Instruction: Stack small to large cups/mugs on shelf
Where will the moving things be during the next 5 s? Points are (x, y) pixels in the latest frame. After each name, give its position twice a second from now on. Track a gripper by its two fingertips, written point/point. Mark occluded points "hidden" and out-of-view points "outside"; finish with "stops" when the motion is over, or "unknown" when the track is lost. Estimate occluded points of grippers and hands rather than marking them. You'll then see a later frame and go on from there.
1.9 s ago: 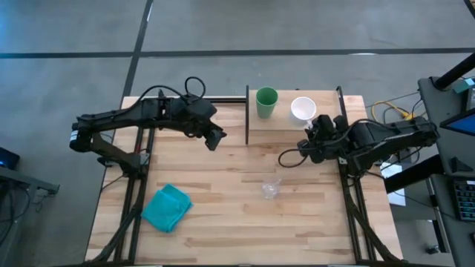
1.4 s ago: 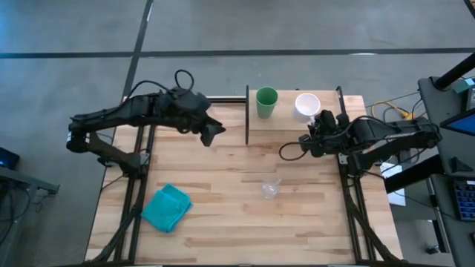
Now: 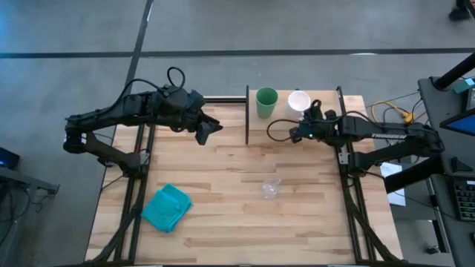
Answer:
robot's right gripper: (300, 121)/(302, 121) (299, 121)/(300, 121) (295, 123)/(301, 121) (294, 120)/(300, 118) (302, 137)/(307, 134) (287, 166)/(290, 162) (287, 180)/(289, 175) (287, 181)/(287, 177) (284, 184)/(284, 179) stops

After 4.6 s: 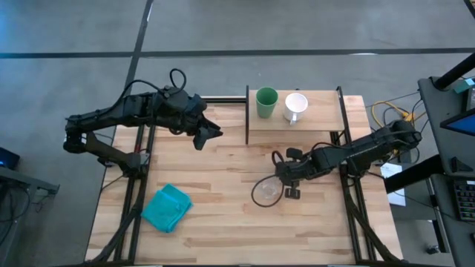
clear glass mug: (269, 189) (268, 189) (266, 189) (264, 187) (268, 176) (284, 156) (304, 135) (317, 126) (324, 119) (326, 114) (328, 113)
robot's right gripper: (282, 179)/(282, 175) (281, 182)/(281, 178) (279, 182)/(279, 179) (276, 185)/(276, 185) (278, 178)/(278, 178) (299, 160)/(299, 160) (321, 143)/(321, 143) (328, 136)/(328, 136) (331, 131)/(331, 131) (332, 126)/(332, 126) (336, 123)/(336, 123)

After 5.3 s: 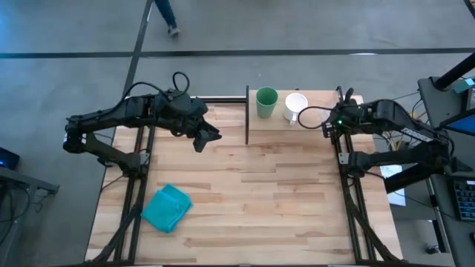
robot's left gripper: (219, 132)/(222, 136) (219, 132)/(222, 136) (219, 132)/(222, 136) (219, 132)/(221, 136) (219, 132)/(221, 136) (219, 132)/(221, 136) (215, 131)/(217, 135) (188, 124)/(188, 129) (184, 124)/(183, 130) (177, 132)/(175, 138) (169, 138)/(167, 143)
robot's right gripper: (337, 126)/(337, 126) (337, 126)/(337, 126) (335, 127)/(336, 126) (333, 121)/(336, 121) (333, 114)/(335, 114) (333, 111)/(337, 110) (335, 116)/(339, 115) (330, 125)/(331, 121) (328, 138)/(328, 134) (320, 148)/(319, 144) (310, 156)/(308, 153)

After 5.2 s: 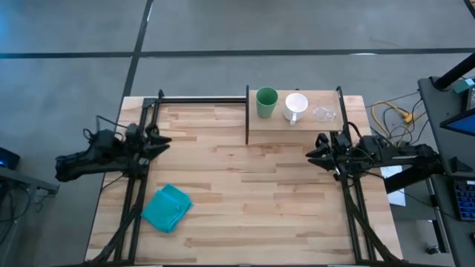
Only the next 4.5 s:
robot's left gripper: (175, 140)/(173, 146) (184, 147)/(182, 151) (186, 149)/(185, 153) (189, 154)/(188, 157) stops
robot's right gripper: (308, 159)/(306, 156) (305, 160)/(303, 157) (304, 160)/(302, 157) (300, 165)/(298, 162) stops

